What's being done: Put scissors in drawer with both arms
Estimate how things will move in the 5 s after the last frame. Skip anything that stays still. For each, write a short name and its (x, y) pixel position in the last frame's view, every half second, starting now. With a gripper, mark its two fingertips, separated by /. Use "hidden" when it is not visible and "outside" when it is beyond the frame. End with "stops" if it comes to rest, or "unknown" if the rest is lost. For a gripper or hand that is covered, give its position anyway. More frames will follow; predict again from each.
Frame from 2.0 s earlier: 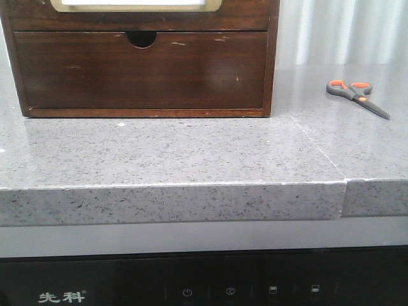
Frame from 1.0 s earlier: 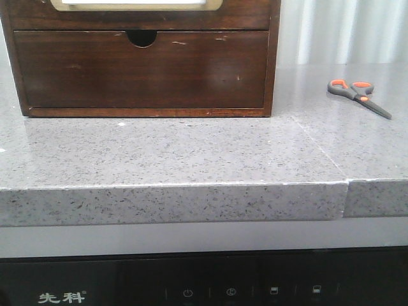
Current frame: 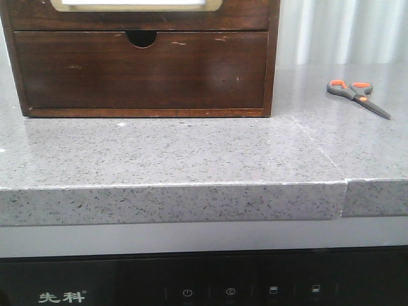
wooden drawer with white handle: (139, 13) (139, 13) (139, 13) (139, 13) (139, 13) (139, 13) (140, 13) (143, 18) (147, 25) stops
left gripper: outside outside outside (15, 29)/(13, 0) (78, 39)/(76, 0) (96, 28)/(94, 0) (94, 14)/(93, 0) (60, 19)/(58, 0) (43, 45)/(39, 0) outside outside

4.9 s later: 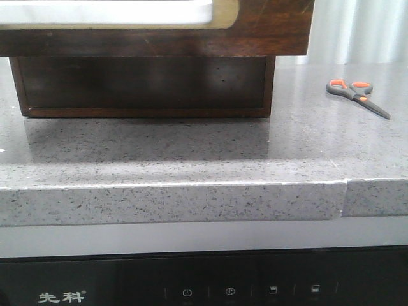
gray and orange scissors: (356, 96) (356, 96) (356, 96) (356, 96) (356, 96) (356, 96) (358, 90) (362, 66) hidden hidden hidden
right gripper: outside outside outside (400, 60)/(407, 55) (358, 89)/(406, 85) (344, 106)/(389, 103) (358, 99)/(376, 98) (367, 75)/(380, 76) outside outside outside

